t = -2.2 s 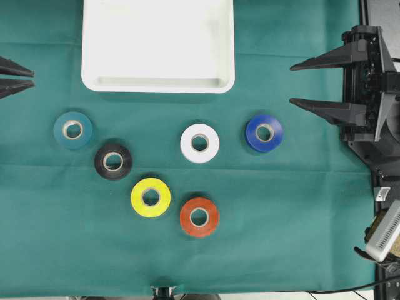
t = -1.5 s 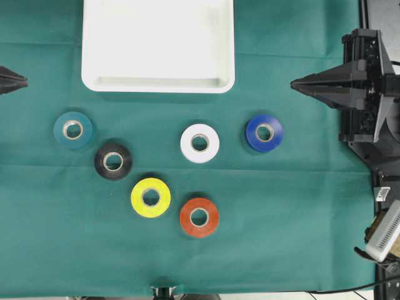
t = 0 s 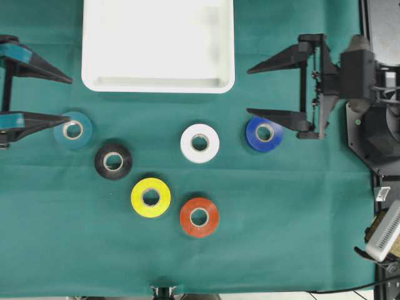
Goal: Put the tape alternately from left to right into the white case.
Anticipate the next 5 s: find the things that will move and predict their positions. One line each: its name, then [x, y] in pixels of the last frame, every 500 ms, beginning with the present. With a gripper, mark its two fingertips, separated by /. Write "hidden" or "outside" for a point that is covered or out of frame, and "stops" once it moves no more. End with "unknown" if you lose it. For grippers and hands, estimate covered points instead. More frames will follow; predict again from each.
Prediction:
robot's left gripper: [70, 76]/[66, 125] [103, 89]/[101, 133] [111, 93]/[110, 137] stops
robot's right gripper: [251, 115]/[252, 68] [224, 117]/[226, 73] [200, 120]/[203, 78] [198, 120]/[201, 79] [204, 122]/[206, 81] [230, 132]/[231, 91] [257, 143]/[254, 101] [262, 146]/[260, 106] [269, 157]/[269, 120] [271, 165]/[271, 128] [268, 165]/[269, 130]

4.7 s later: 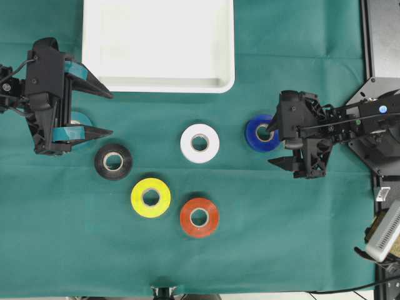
blue tape roll: [264, 133] [264, 133] [264, 133] [261, 133] [255, 132] [249, 131] [235, 114] [207, 78] [180, 42] [169, 17] [168, 12]
robot's right gripper: [270, 165]/[272, 129] [266, 166]/[267, 131] [262, 165]/[263, 135] [260, 151]/[260, 147] [259, 151]/[259, 146] [255, 149]/[255, 144] [236, 134]/[237, 130] [201, 90]/[203, 86] [173, 58]/[174, 54] [162, 31]/[164, 27] [163, 25]/[164, 21]

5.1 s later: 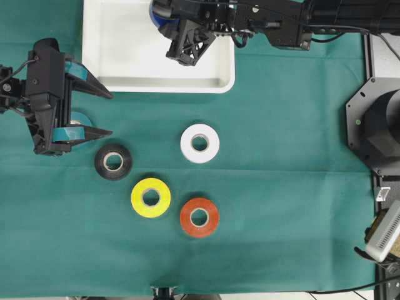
blue tape roll: [168, 11] [167, 15] [165, 20] stops
robot's left gripper: [112, 94]/[111, 137] [112, 94]/[111, 137] [112, 94]/[110, 137] [112, 94]/[110, 137] [111, 94]/[110, 137] [111, 94]/[110, 137] [111, 94]/[110, 137] [109, 108]/[106, 151] [120, 123]/[118, 162] [121, 127]/[120, 164] [121, 127]/[120, 164]
robot's right gripper: [163, 25]/[165, 21] [161, 28]/[166, 18] [155, 40]/[171, 6] [157, 53]/[172, 18] [171, 103]/[178, 63] [195, 141]/[196, 100] [199, 143]/[199, 103] stops

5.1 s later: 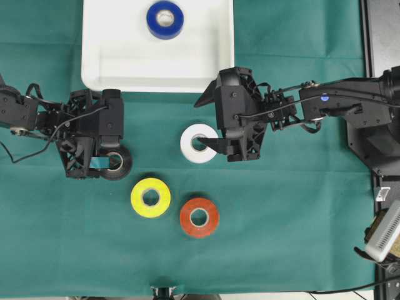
black tape roll: [113, 161] [114, 161] [112, 161] [111, 162] [111, 131] [111, 92] [112, 60] [114, 59] [116, 57] stops
robot's left gripper: [121, 128]/[120, 164] [119, 142]/[118, 151] [120, 144]/[120, 153] [116, 145]/[116, 154] [116, 129]/[116, 139] [119, 75]/[120, 85] [112, 39]/[114, 48] [116, 37]/[118, 46] [113, 20]/[124, 60] [113, 20]/[124, 60] [124, 48]/[130, 90]

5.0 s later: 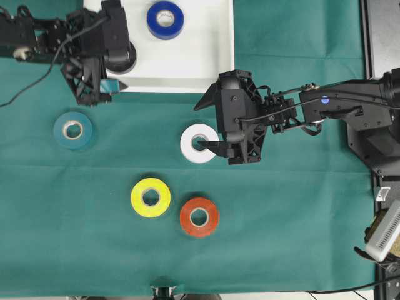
white tape roll: [200, 143] [200, 143] [200, 143] [200, 143] [200, 143] [200, 143] [200, 143] [199, 142] [195, 138] [190, 139] [190, 118]
robot's left gripper: [124, 49]/[130, 91] [128, 85]/[128, 127] [121, 105]/[118, 147] [119, 114]/[115, 156] stops
robot's right gripper: [200, 147]/[199, 107] [200, 147]/[199, 107] [200, 147]/[199, 107] [200, 149]/[199, 108] [202, 151]/[201, 112] [198, 145]/[199, 108] [197, 144]/[198, 108] [195, 131]/[196, 120] [195, 127]/[195, 123] [190, 129]/[190, 125] [190, 108]/[191, 103]

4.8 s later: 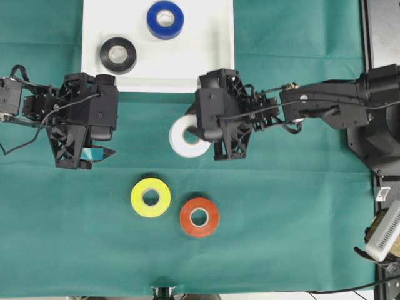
white tape roll: [189, 136] [192, 94] [197, 66] [201, 38] [204, 21] [199, 24] stops
robot's right gripper: [190, 126]/[190, 122] [194, 81]/[195, 77] [207, 32]/[209, 28] [208, 11]/[210, 8] [208, 11]/[210, 7] [203, 21]/outside [200, 27]/outside [197, 53]/[210, 14] [196, 111]/[199, 68] [203, 139]/[202, 97] [205, 140]/[205, 98]

